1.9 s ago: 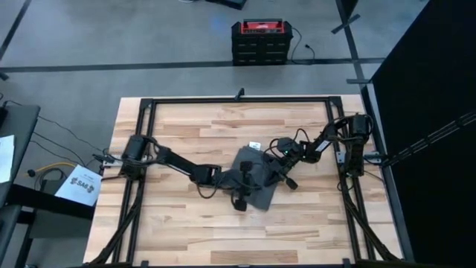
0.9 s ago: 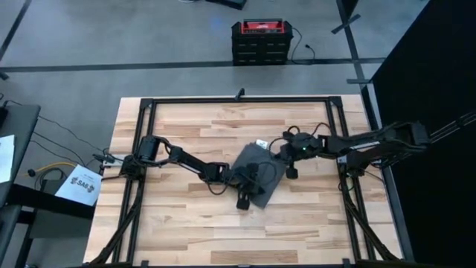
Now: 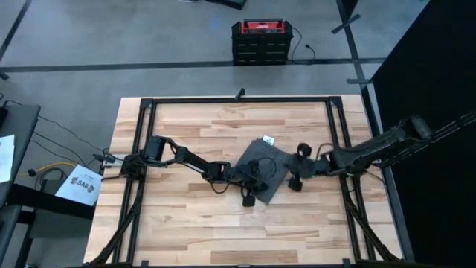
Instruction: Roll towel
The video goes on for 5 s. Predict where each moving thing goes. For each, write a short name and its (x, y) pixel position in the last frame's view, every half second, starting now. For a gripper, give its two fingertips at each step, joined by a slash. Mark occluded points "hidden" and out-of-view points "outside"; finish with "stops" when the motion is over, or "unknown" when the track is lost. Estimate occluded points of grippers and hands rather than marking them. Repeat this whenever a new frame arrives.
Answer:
gray towel: (262, 170) (263, 168) (263, 168) (261, 168) (259, 167) (257, 166) (257, 165) (257, 165) (254, 165) (241, 165) (238, 165)
left gripper: (263, 183)/(263, 185) (266, 179)/(266, 182) (268, 162)/(267, 164) (267, 164)/(266, 166) (266, 165)/(265, 167) (264, 164)/(263, 166) (263, 164)/(262, 166) (263, 164)/(262, 166) (260, 163)/(259, 165) (250, 160)/(249, 163) (246, 164)/(245, 166)
right gripper: (283, 164)/(283, 167) (288, 181)/(289, 183) (283, 185)/(284, 188) (280, 182)/(282, 186) (277, 179)/(279, 183) (274, 174)/(274, 178) (272, 171)/(272, 176) (269, 165)/(269, 169) (267, 164)/(267, 167) (256, 161)/(256, 163) (253, 164)/(253, 166)

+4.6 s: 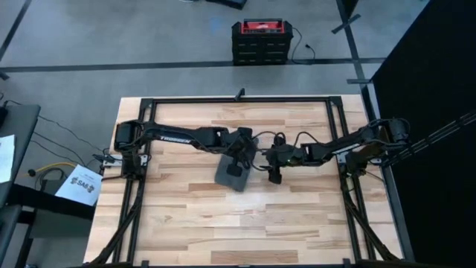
gray towel: (237, 165) (239, 165) (243, 167) (248, 169) (251, 170) (254, 167) (252, 165) (249, 164) (247, 162) stops
left gripper: (248, 160)/(247, 162) (245, 165)/(245, 167) (249, 166)/(249, 168) (253, 167)/(253, 169) (256, 168)/(255, 170) (259, 165)/(259, 167) (257, 164)/(256, 166) (251, 163)/(251, 165) (245, 162)/(245, 164) (247, 162)/(247, 164) (243, 159)/(243, 161)
right gripper: (253, 160)/(253, 162) (254, 165)/(254, 167) (258, 168)/(258, 170) (262, 170)/(262, 172) (265, 172)/(265, 174) (264, 171)/(264, 174) (258, 167)/(258, 169) (255, 164)/(255, 167) (252, 162)/(252, 165) (244, 162)/(244, 164) (240, 162)/(240, 164)

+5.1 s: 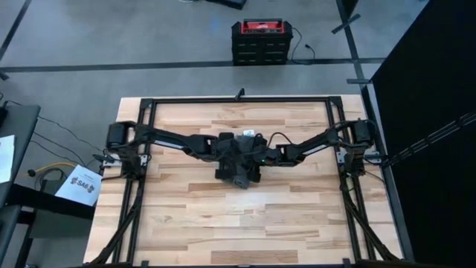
left gripper: (242, 159)/(242, 161) (244, 174)/(244, 176) (245, 182)/(244, 184) (246, 183)/(245, 185) (247, 174)/(247, 176) (246, 162)/(246, 164) (246, 158)/(246, 160) stops
right gripper: (239, 162)/(239, 164) (242, 160)/(242, 163) (244, 152)/(245, 156) (246, 143)/(248, 147) (261, 152)/(263, 158) (259, 158)/(260, 166) (257, 158)/(257, 165) (256, 157)/(256, 162) (255, 155)/(255, 159) (254, 153)/(254, 157) (252, 152)/(252, 155)

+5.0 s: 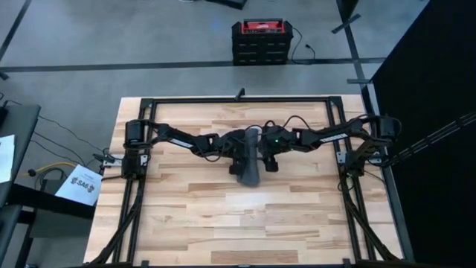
gray towel: (248, 157) (240, 160) (230, 162) (234, 161) (247, 160) (250, 159) (247, 159) (246, 160) (245, 161) (242, 161) (241, 162)
left gripper: (248, 157)/(248, 159) (239, 159)/(239, 161) (225, 160)/(225, 162) (227, 163)/(227, 165) (240, 162)/(240, 165) (246, 162)/(246, 164) (247, 162)/(247, 164) (246, 162)/(246, 164) (245, 162)/(245, 165) (249, 155)/(249, 157) (251, 173)/(251, 175)
right gripper: (252, 152)/(252, 155) (244, 153)/(244, 156) (237, 150)/(238, 156) (245, 148)/(247, 157) (257, 156)/(258, 162) (255, 156)/(255, 161) (249, 157)/(249, 160) (245, 157)/(245, 160) (241, 158)/(241, 161) stops

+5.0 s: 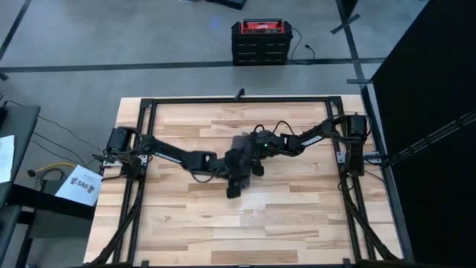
left gripper: (251, 173)/(251, 175) (245, 180)/(245, 182) (249, 180)/(249, 183) (249, 181)/(249, 183) (249, 182)/(249, 184) (249, 182)/(249, 184) (250, 182)/(250, 185) (248, 185)/(248, 187) (242, 150)/(242, 153) (245, 145)/(245, 147) (245, 144)/(245, 147)
right gripper: (239, 158)/(239, 161) (240, 158)/(240, 161) (241, 153)/(241, 157) (239, 141)/(242, 148) (238, 130)/(243, 139) (235, 138)/(240, 145) (242, 138)/(246, 146) (262, 141)/(265, 144) (259, 142)/(260, 146) (255, 142)/(257, 146) (254, 144)/(256, 147)

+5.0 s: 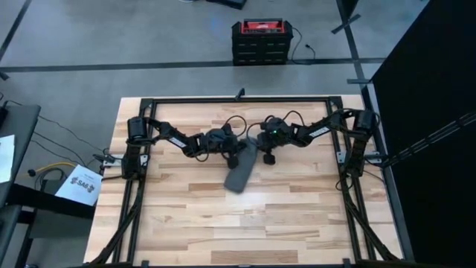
left gripper: (245, 144)/(245, 147) (245, 145)/(245, 147) (245, 146)/(245, 148) (241, 145)/(241, 147) (232, 142)/(232, 144) (231, 140)/(231, 142) (241, 134)/(241, 137) (242, 135)/(242, 138) (244, 152)/(244, 154) (250, 177)/(250, 179) (248, 176)/(248, 179)
right gripper: (254, 144)/(256, 147) (253, 147)/(254, 150) (252, 149)/(253, 152) (252, 148)/(253, 151) (255, 144)/(256, 146) (254, 140)/(256, 142) (250, 139)/(252, 142) (251, 138)/(252, 140) (246, 134)/(248, 137) (241, 139)/(244, 143) (249, 135)/(251, 137)

